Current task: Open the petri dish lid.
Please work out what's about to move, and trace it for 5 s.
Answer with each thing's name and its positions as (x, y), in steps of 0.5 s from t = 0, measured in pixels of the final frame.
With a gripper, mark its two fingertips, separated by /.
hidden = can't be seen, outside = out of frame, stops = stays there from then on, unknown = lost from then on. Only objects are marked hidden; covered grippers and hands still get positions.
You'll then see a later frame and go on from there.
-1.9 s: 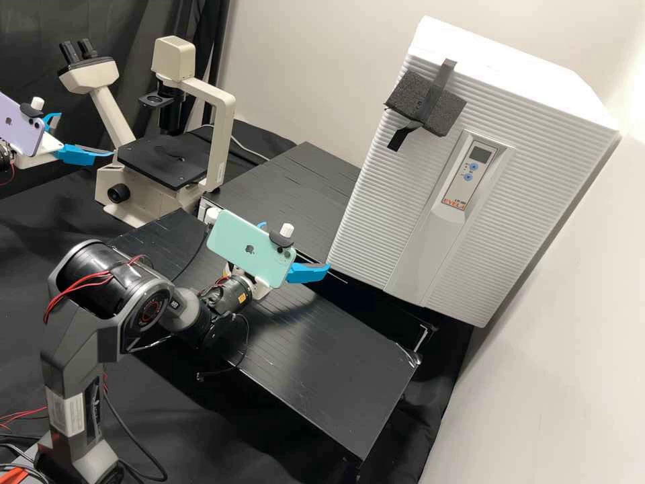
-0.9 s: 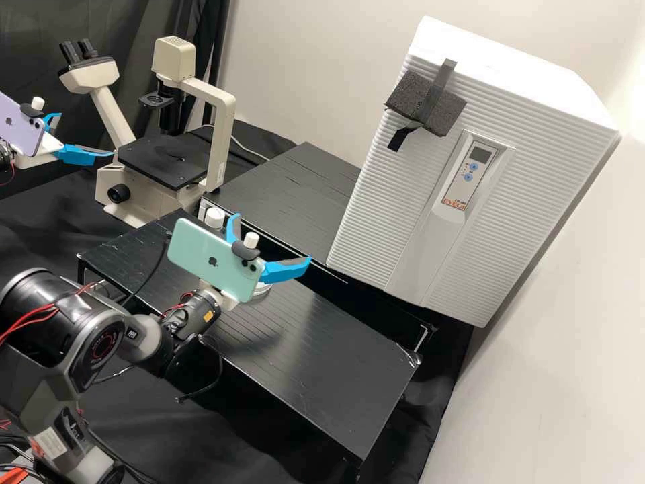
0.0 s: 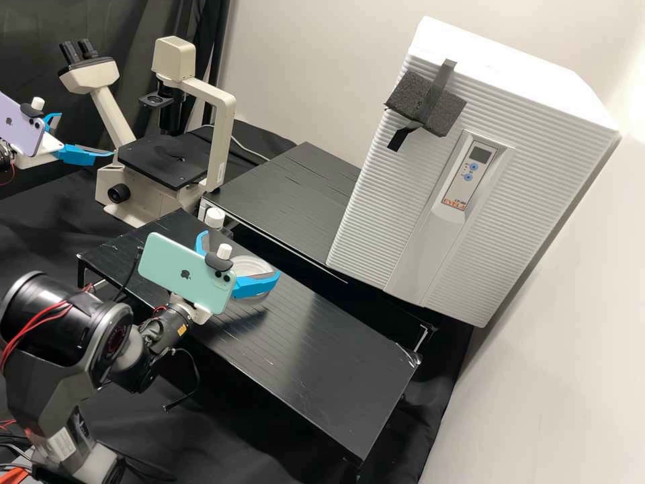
clear petri dish lid: (249, 274) (249, 274) (249, 274) (249, 274) (249, 274) (253, 275) (258, 277) (254, 280) (250, 282) (245, 289) (237, 290)
clear petri dish base: (248, 277) (248, 277) (248, 277) (248, 277) (248, 277) (252, 278) (257, 281) (253, 283) (249, 285) (244, 292) (237, 293)
robot's right gripper: (275, 279)/(203, 238) (272, 290)/(202, 249) (273, 294)/(204, 253) (281, 300)/(214, 258) (277, 294)/(223, 260) (280, 295)/(226, 262) (282, 297)/(229, 263) (280, 306)/(225, 270) (273, 302)/(217, 265) (268, 310)/(214, 271) (261, 319)/(196, 271)

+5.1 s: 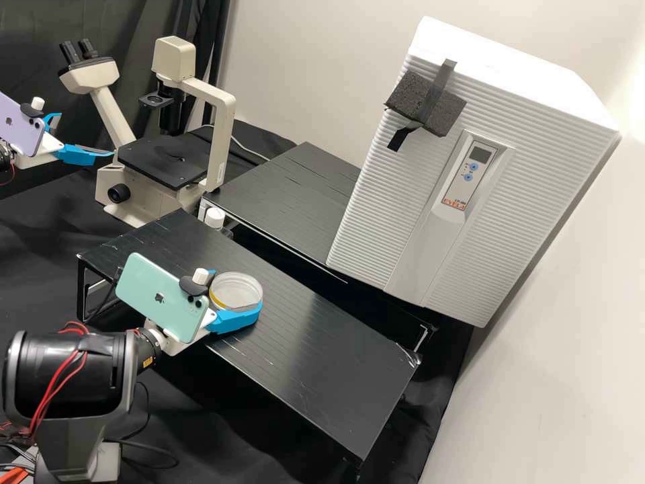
clear petri dish lid: (236, 290) (236, 290) (236, 290) (236, 290) (236, 290) (236, 290) (236, 290) (236, 290) (237, 289) (237, 286) (274, 306)
robot's right gripper: (260, 319)/(195, 271) (261, 321)/(196, 271) (265, 315)/(199, 269) (265, 304)/(196, 262) (271, 306)/(202, 263) (269, 305)/(200, 262) (264, 300)/(208, 266) (264, 301)/(208, 267) (265, 302)/(209, 266) (264, 301)/(208, 265) (287, 314)/(237, 267)

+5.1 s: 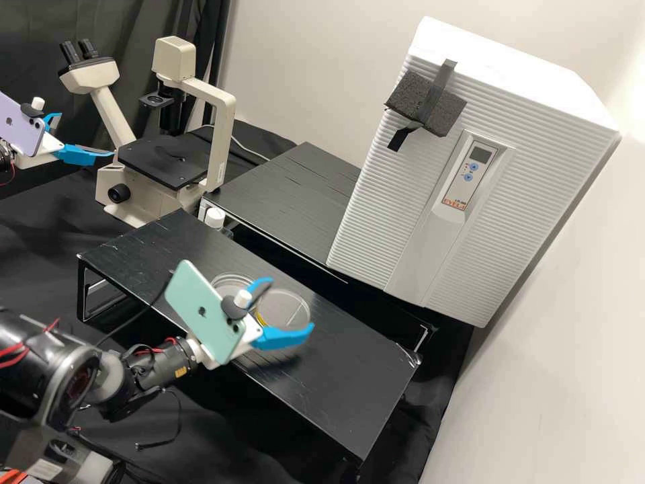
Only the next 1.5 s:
clear petri dish lid: (283, 311) (303, 341) stops
robot's right gripper: (303, 333)/(258, 280) (321, 364)/(282, 308) (320, 370)/(271, 304) (318, 372)/(275, 295)

